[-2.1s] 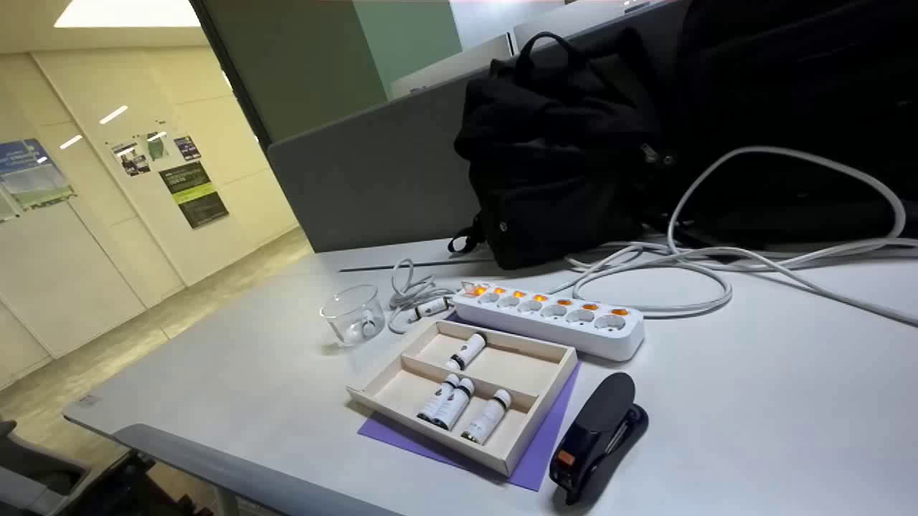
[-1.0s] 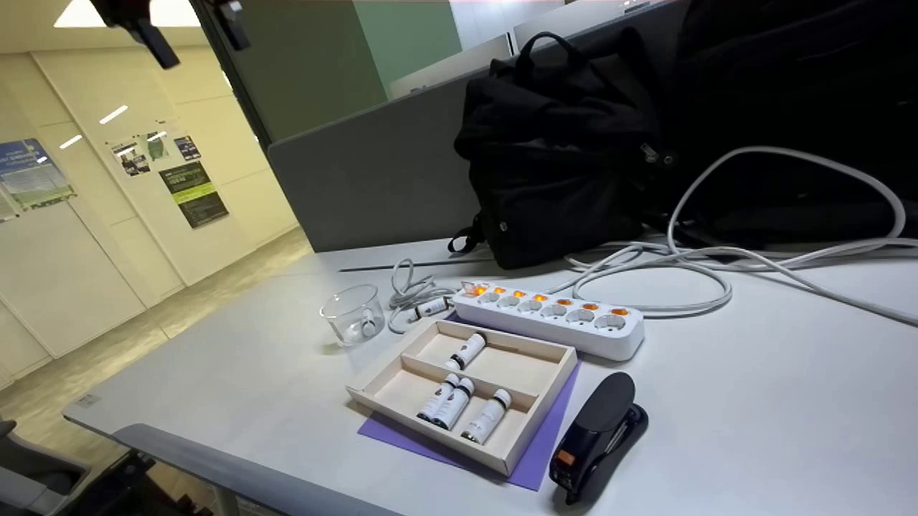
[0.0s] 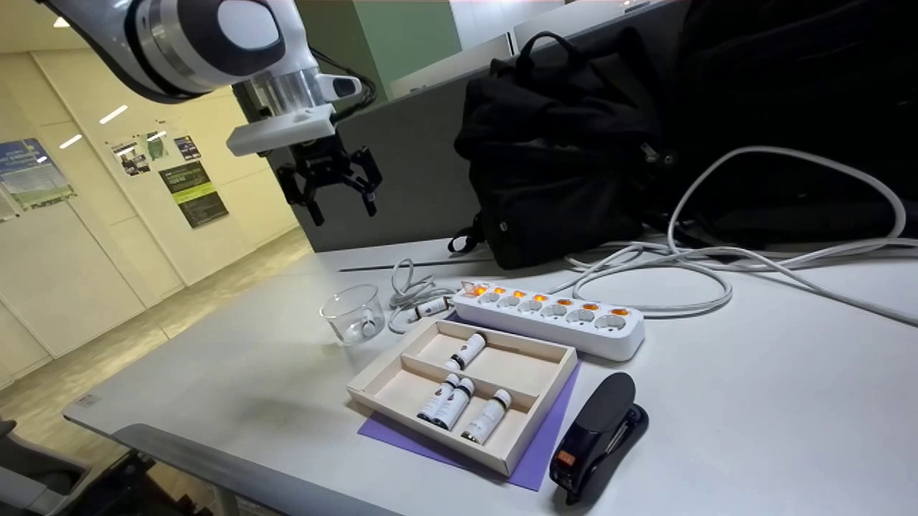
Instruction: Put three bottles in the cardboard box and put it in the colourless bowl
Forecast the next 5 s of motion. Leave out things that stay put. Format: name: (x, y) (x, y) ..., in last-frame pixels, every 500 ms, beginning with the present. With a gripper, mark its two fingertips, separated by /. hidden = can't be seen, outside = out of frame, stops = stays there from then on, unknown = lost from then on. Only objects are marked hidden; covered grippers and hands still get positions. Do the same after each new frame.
small white bottle: (432, 307) (432, 307) (432, 307) (432, 307) (432, 307) (432, 307) (431, 307) (428, 306) (425, 306) (401, 289) (352, 255)
gripper: (372, 213)/(323, 223) (377, 223)/(329, 232) (405, 274)/(359, 281) (410, 291)/(366, 296) (432, 278)/(390, 282) (442, 293)/(407, 288) (444, 309)/(418, 297) (449, 315)/(430, 305) (446, 310)/(438, 306) (421, 297)/(414, 292) (370, 258)/(362, 253)

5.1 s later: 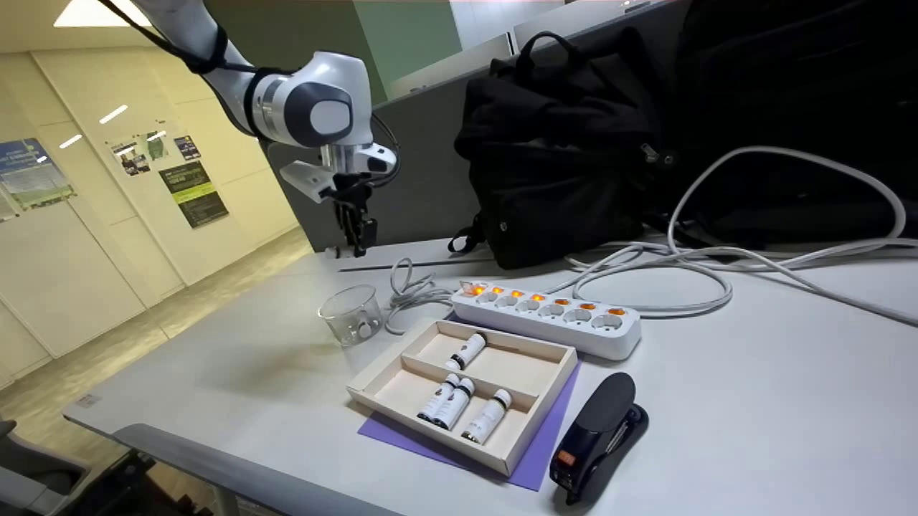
small white bottle: (346, 251) (340, 288) (350, 327) stops
small white bottle: (468, 351) (468, 351) (468, 351) (468, 351) (468, 351) (468, 351) (467, 351) (467, 352) (463, 352) (426, 326) (370, 287)
gripper: (362, 258)/(355, 253) (341, 279)/(335, 272) (351, 292)/(339, 275) (404, 275)/(366, 267) (468, 270)/(416, 278) (487, 297)/(434, 305) (485, 297)/(433, 306) (483, 342)/(433, 343) (482, 362)/(456, 360) (441, 333)/(428, 332) (371, 280)/(357, 278)

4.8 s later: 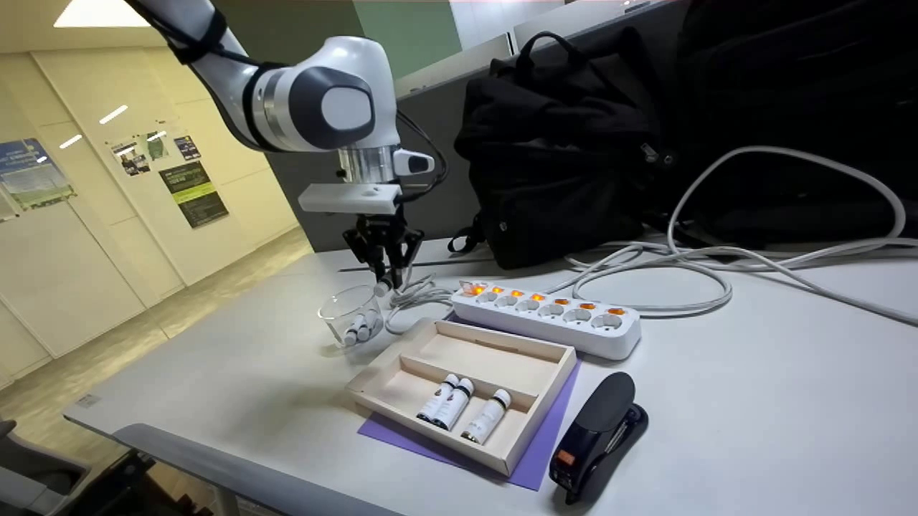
small white bottle: (387, 282) (344, 293) (350, 312) (355, 321) (356, 322) (356, 322) (356, 322) (356, 322) hidden hidden hidden
small white bottle: (439, 398) (439, 398) (439, 398) (439, 398) (439, 398) (439, 398) (439, 398) (439, 398) (437, 403) (422, 392) (404, 376)
gripper: (399, 287)/(386, 286) (351, 297)/(339, 294) (356, 303)/(326, 294) (407, 283)/(352, 276) (467, 358)/(407, 353) (472, 408)/(414, 400) (465, 404)/(411, 397) (450, 397)/(398, 390) (442, 406)/(391, 400) (444, 424)/(403, 418) (418, 395)/(403, 394)

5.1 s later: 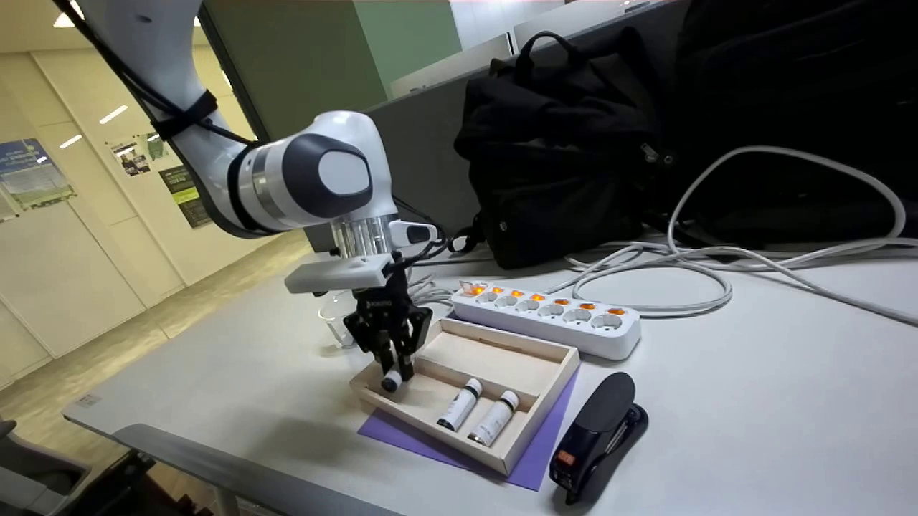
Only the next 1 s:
small white bottle: (399, 371) (366, 303) (343, 307)
gripper: (409, 378)/(394, 378) (372, 294)/(358, 295) (348, 296)/(328, 295)

